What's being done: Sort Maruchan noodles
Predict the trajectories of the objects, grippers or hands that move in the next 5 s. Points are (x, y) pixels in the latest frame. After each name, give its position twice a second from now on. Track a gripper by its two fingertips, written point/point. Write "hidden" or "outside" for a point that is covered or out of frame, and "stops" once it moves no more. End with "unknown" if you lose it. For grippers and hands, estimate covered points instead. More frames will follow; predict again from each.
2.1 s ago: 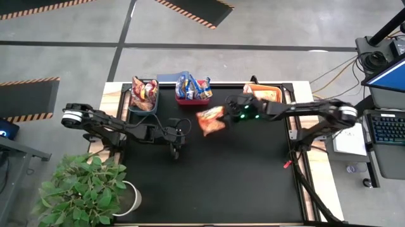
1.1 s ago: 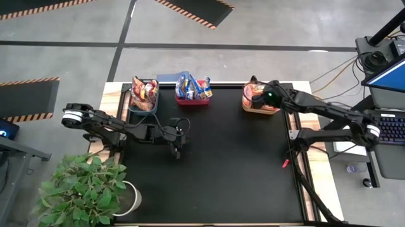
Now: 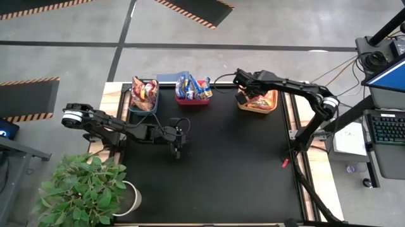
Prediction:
left gripper: (189, 138)/(189, 143) (189, 138)/(189, 143) (189, 138)/(189, 143) (189, 138)/(189, 143) (188, 137)/(187, 142) (188, 129)/(188, 134) (179, 123)/(179, 128) (162, 120)/(163, 126) (146, 117)/(147, 123) (150, 124)/(150, 129) (154, 128)/(153, 133)
right gripper: (249, 99)/(252, 96) (247, 100)/(252, 95) (245, 102)/(249, 95) (242, 104)/(245, 95) (244, 104)/(246, 94) (247, 106)/(249, 92) (249, 108)/(251, 94) (249, 107)/(252, 99) (250, 107)/(252, 105) (255, 108)/(257, 106) (263, 110)/(265, 108)

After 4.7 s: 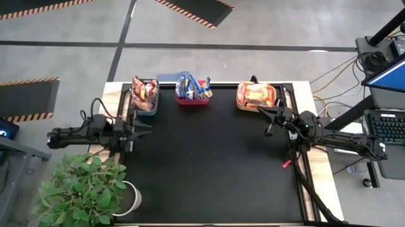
right gripper: (257, 108)/(259, 107) (266, 112)/(268, 110) (265, 110)/(267, 108) (263, 109)/(265, 107) stops

